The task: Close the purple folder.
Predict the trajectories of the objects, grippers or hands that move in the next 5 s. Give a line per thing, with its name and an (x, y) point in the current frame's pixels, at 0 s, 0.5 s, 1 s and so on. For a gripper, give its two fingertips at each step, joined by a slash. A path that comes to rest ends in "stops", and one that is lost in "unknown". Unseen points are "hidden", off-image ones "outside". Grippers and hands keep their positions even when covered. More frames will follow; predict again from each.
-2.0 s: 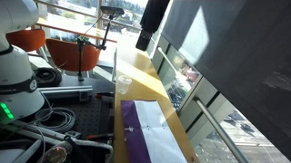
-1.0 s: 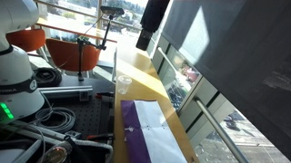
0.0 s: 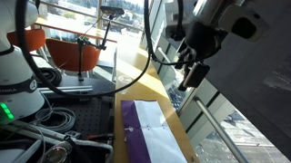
gripper: (181, 90)/(177, 70) (182, 120)/(180, 99) (176, 146)/(176, 125) outside/(177, 143) outside/(177, 148) outside/(175, 150) outside/(178, 154) outside/(176, 152) outside/(175, 152) (177, 157)/(176, 156) (182, 154)/(182, 154)

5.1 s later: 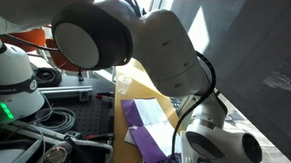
purple folder: (153, 129) (159, 143) (162, 154) (157, 151) (168, 155) (169, 149) (166, 144) (163, 140) (160, 140) (156, 141) (155, 141)
gripper: (183, 154)/(183, 153) (211, 153)/(211, 153) (218, 144)/(218, 144) (211, 147)/(210, 147) (227, 139)/(227, 139) (213, 129)/(213, 129) (201, 122)/(200, 122) (198, 119)/(197, 119) (195, 117)/(189, 113) (191, 111)/(178, 101) (164, 108)/(157, 91)

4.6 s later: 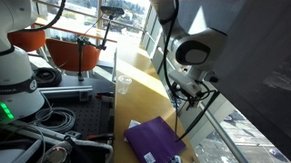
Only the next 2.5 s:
gripper: (187, 110)/(174, 98) (159, 111)/(153, 93) (145, 119)/(139, 98) (155, 99)/(144, 82) (159, 70)/(146, 58) (161, 65)/(147, 53)

